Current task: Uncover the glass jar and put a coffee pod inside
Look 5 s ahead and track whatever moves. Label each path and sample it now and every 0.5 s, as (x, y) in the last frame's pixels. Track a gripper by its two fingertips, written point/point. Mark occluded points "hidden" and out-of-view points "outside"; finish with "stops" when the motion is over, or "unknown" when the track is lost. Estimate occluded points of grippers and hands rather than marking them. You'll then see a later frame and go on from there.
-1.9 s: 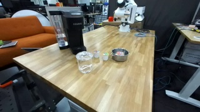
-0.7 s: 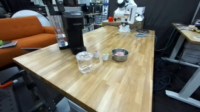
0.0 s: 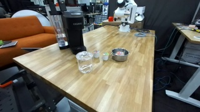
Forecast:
gripper: (65, 10)/(56, 13) (76, 21)/(67, 21) (80, 32)/(71, 31) (80, 32)/(71, 30) (78, 41)/(70, 38) (82, 52)/(75, 46) (82, 51)/(75, 46) (83, 53)/(76, 47) (87, 52)/(79, 48) (86, 56)/(79, 51) (87, 56)/(80, 51)

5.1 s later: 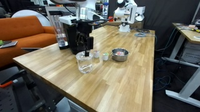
clear glass lid: (84, 56) (84, 56) (85, 55) (84, 55) (84, 54) (84, 49) (86, 46) (91, 49) (92, 52) (92, 55) (92, 57)
gripper: (87, 56)/(80, 51) (86, 56)/(81, 52) (86, 54)/(84, 53) (86, 55)/(84, 53) (85, 53)/(82, 51) (83, 48)/(81, 46) (88, 43)/(86, 42) (92, 47)/(91, 45) (92, 52)/(91, 49) (92, 55)/(92, 52) (92, 55)/(92, 52)

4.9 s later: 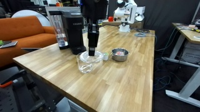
clear glass lid: (92, 57) (95, 59) (100, 66) (101, 67) (104, 69) (107, 72) (109, 77) (110, 79) (112, 81) stops
gripper: (92, 55)/(92, 52) (96, 58)/(95, 55) (101, 66)/(100, 62) (101, 66)/(101, 63) (105, 65)/(104, 61) (107, 73)/(107, 69) (110, 77)/(110, 74) (112, 80)/(111, 75) (111, 80)/(109, 70) (100, 71)/(97, 62) (97, 65)/(94, 56)

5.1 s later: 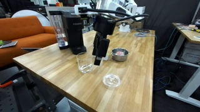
gripper: (97, 65)/(94, 56) (99, 62)/(95, 54) (103, 51)/(97, 46) (103, 51)/(97, 46) (103, 51)/(97, 46) (102, 46)/(95, 42) (103, 48)/(96, 44) (104, 49)/(97, 46) (103, 49)/(96, 46) (98, 50)/(91, 46) (97, 51)/(90, 48)

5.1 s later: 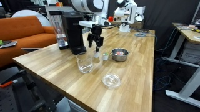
white coffee pod with reddish top: (97, 54) (97, 54) (97, 54) (97, 54) (97, 54) (97, 54) (97, 54) (98, 54) (99, 49) (96, 49) (92, 50)
gripper: (97, 51)/(90, 48) (101, 52)/(94, 48) (104, 52)/(98, 48) (103, 53)/(96, 48) (100, 54)/(94, 49) (98, 54)/(93, 51) (98, 56)/(95, 53) (99, 55)/(96, 53) (101, 50)/(98, 48) (97, 51)/(94, 48) (93, 51)/(90, 47)

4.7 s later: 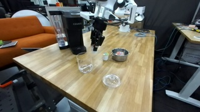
clear glass jar: (85, 63) (82, 64) (79, 66) (79, 66) (79, 66) (79, 66) (79, 66) (79, 66) (79, 66) (80, 66) (82, 65)
white coffee pod with reddish top: (94, 49) (90, 51) (88, 52) (89, 48) (86, 47) (81, 52) (77, 56) (78, 60) (82, 61) (83, 64) (84, 65)
gripper: (95, 51)/(92, 48) (90, 52)/(88, 49) (89, 54)/(87, 50) (91, 48)/(88, 45) (86, 48)/(84, 45) (81, 52)/(79, 48) (75, 58)/(75, 53) (78, 62)/(77, 58) (81, 63)/(80, 58) (82, 63)/(80, 57) (83, 62)/(81, 56)

